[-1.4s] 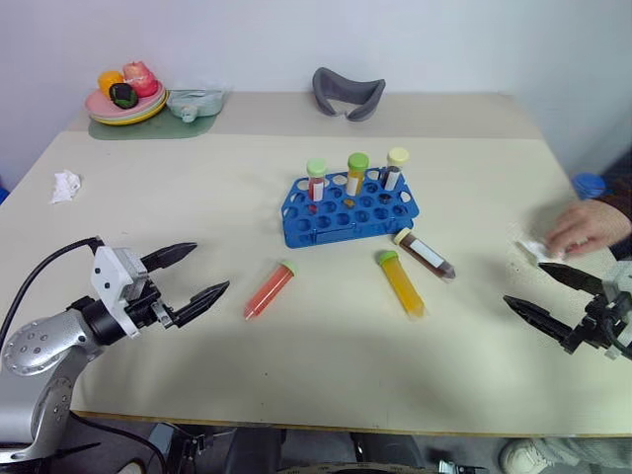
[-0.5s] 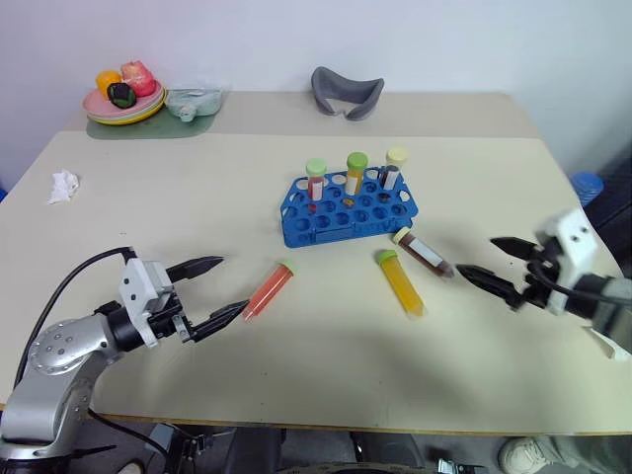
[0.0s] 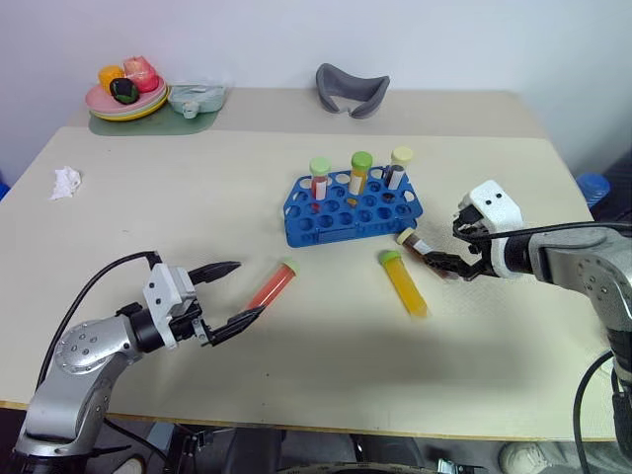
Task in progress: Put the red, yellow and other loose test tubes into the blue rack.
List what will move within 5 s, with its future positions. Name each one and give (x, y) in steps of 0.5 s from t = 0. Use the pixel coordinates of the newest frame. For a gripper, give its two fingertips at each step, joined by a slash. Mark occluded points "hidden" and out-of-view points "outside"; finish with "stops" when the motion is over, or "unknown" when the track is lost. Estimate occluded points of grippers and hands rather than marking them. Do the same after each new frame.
brown test tube with cream cap: (428, 254) (428, 252) (428, 250) (426, 252) (421, 258) (410, 204) (402, 162) (409, 164) (405, 176) (402, 183) (407, 184)
yellow test tube with green cap: (404, 284) (403, 284) (402, 283) (402, 282) (401, 283) (398, 284) (395, 284) (393, 283) (390, 283) (385, 284) (377, 288)
right gripper: (423, 257)/(454, 227) (416, 256)/(441, 225) (409, 256)/(428, 224) (406, 258)/(421, 231) (404, 261)/(419, 242) (393, 200)/(414, 189) (389, 151)/(414, 151) (400, 152)/(424, 158) (396, 165)/(419, 169) (392, 173)/(415, 176) (396, 173)/(420, 177)

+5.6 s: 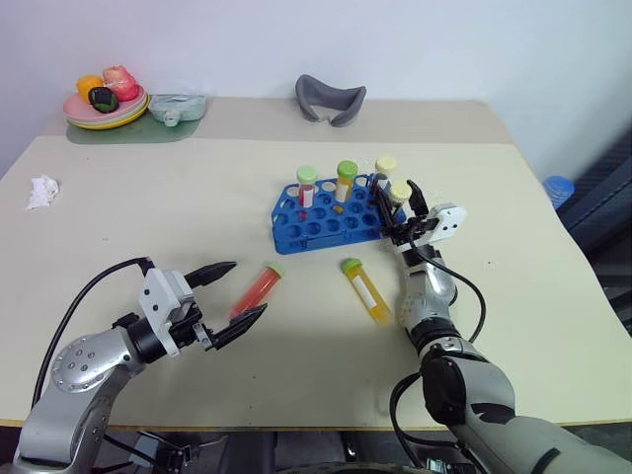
brown test tube with cream cap: (396, 203) (415, 203) (413, 201) (416, 199) (415, 198) (416, 198) (417, 199) (412, 198) (415, 199) (406, 196) (403, 198)
yellow test tube with green cap: (367, 292) (381, 292) (377, 289) (377, 288) (377, 288) (378, 288) (378, 288) (384, 283) (354, 207) (374, 178) (372, 183)
red test tube with light green cap: (256, 292) (271, 288) (266, 288) (265, 287) (264, 287) (264, 287) (264, 287) (261, 287) (263, 287) (256, 288) (255, 287)
blue test tube rack: (339, 214) (355, 212) (354, 211) (355, 210) (355, 209) (355, 209) (355, 209) (352, 208) (354, 208) (346, 208) (344, 208)
left gripper: (237, 263)/(268, 304) (243, 259)/(274, 300) (263, 252)/(283, 298) (273, 256)/(285, 308) (274, 263)/(284, 316) (277, 268)/(287, 321) (279, 271)/(288, 323) (278, 268)/(286, 320) (276, 266)/(286, 318) (270, 261)/(281, 311) (265, 259)/(278, 308)
right gripper: (375, 185)/(408, 180) (397, 195)/(437, 184) (399, 239)/(432, 218) (384, 271)/(412, 248) (362, 281)/(390, 259) (357, 281)/(386, 261) (361, 286)/(391, 266) (369, 283)/(389, 270) (340, 203)/(362, 195) (362, 167)/(388, 169) (362, 173)/(386, 175)

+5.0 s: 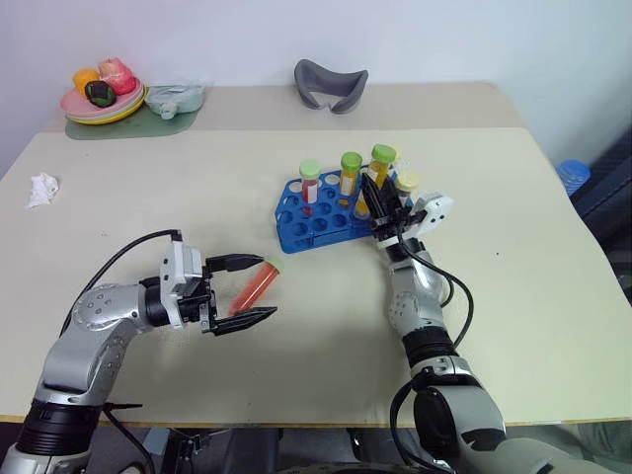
brown test tube with cream cap: (403, 198) (401, 199) (403, 202) (407, 197) (406, 197) (408, 199) (412, 199) stops
yellow test tube with green cap: (372, 183) (364, 184) (369, 184) (397, 184) (417, 216) (436, 274) (438, 298) (432, 299) (438, 294) (437, 298) (434, 301)
left gripper: (265, 259)/(278, 308) (264, 255)/(278, 304) (264, 256)/(278, 305) (269, 255)/(283, 304) (277, 254)/(291, 303) (285, 254)/(299, 301) (285, 261)/(301, 308) (283, 264)/(301, 309) stops
right gripper: (362, 173)/(386, 175) (353, 175)/(378, 176) (359, 177)/(382, 177) (385, 173)/(411, 173) (402, 208)/(428, 201) (416, 270)/(438, 258) (421, 298)/(438, 281) (413, 291)/(438, 274) (409, 298)/(425, 268) (406, 289)/(431, 262) (408, 291)/(436, 267)

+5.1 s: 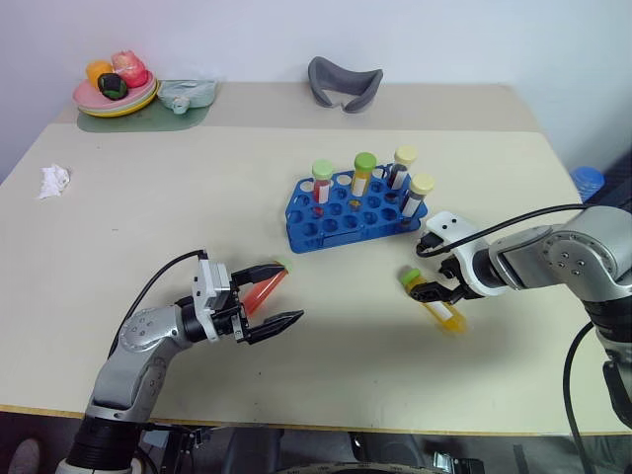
yellow test tube with green cap: (433, 301) (433, 300) (434, 295) (392, 233) (361, 174) (364, 185) (372, 207) (377, 217) (372, 193) (379, 187) (375, 189)
left gripper: (285, 267)/(304, 311) (287, 264)/(305, 309) (287, 264)/(305, 309) (283, 262)/(301, 308) (280, 259)/(298, 305) (281, 258)/(298, 304) (281, 258)/(298, 304) (282, 259)/(299, 305) (283, 259)/(301, 304) (279, 256)/(298, 301) (265, 248)/(287, 289)
right gripper: (409, 292)/(437, 269) (412, 293)/(431, 278) (413, 289)/(430, 276) (375, 218)/(397, 210) (351, 151)/(378, 148) (353, 164)/(381, 162) (360, 189)/(388, 185) (365, 200)/(392, 195) (360, 176)/(389, 175) (371, 170)/(398, 171) (365, 174)/(392, 175)

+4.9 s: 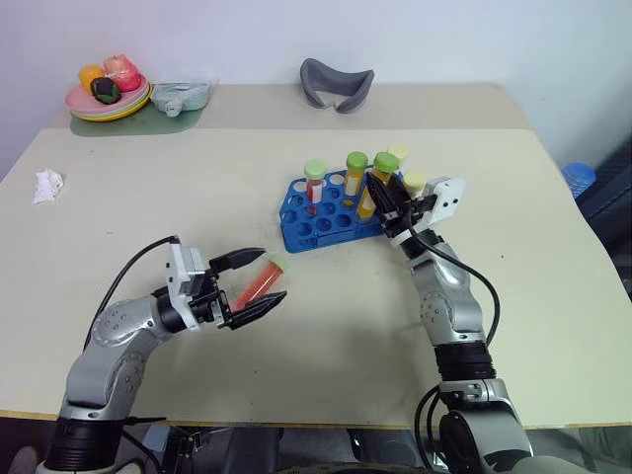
yellow test tube with green cap: (375, 188) (372, 194) (374, 199) (369, 205) (371, 204) (373, 204) (377, 205) stops
red test tube with light green cap: (259, 286) (259, 286) (257, 287) (257, 287) (257, 287) (258, 287) (259, 284) (246, 276) (245, 256) (260, 218) (292, 181)
left gripper: (266, 250)/(287, 291) (263, 240)/(286, 279) (263, 239)/(286, 278) (258, 235)/(285, 271) (239, 238)/(269, 266) (233, 239)/(269, 259) (234, 255)/(266, 280) (243, 251)/(267, 271) (252, 235)/(267, 246) (261, 198)/(280, 206) (287, 159)/(310, 166)
right gripper: (366, 172)/(393, 173) (361, 183)/(388, 183) (363, 187)/(389, 189) (361, 201)/(387, 189) (385, 257)/(402, 234) (391, 294)/(397, 262) (384, 289)/(390, 257) (383, 300)/(389, 267) (382, 303)/(389, 269) (381, 296)/(387, 262) (381, 283)/(391, 254)

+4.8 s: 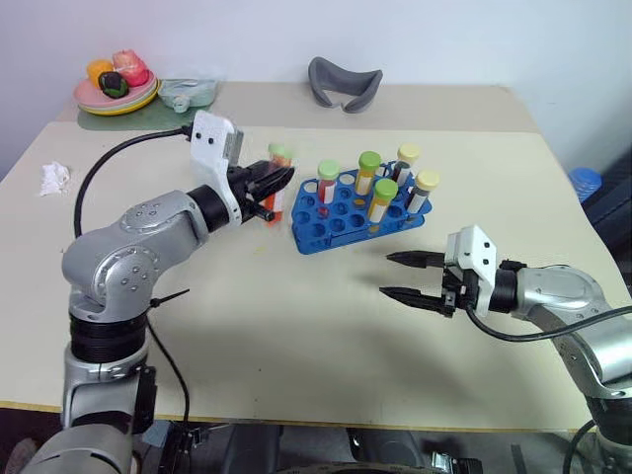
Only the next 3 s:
red test tube with light green cap: (278, 184) (313, 177) (335, 182) (348, 196) (343, 199) (337, 211) (337, 211)
left gripper: (274, 163)/(295, 168) (308, 153)/(331, 162) (331, 159)/(353, 172) (346, 177)/(365, 192) (337, 180)/(362, 195) (325, 170)/(353, 201) (235, 215)/(268, 244)
right gripper: (379, 289)/(386, 257) (383, 275)/(399, 250) (384, 265)/(406, 244) (384, 260)/(407, 239) (383, 260)/(406, 239) (383, 263)/(405, 241) (436, 286)/(458, 266)

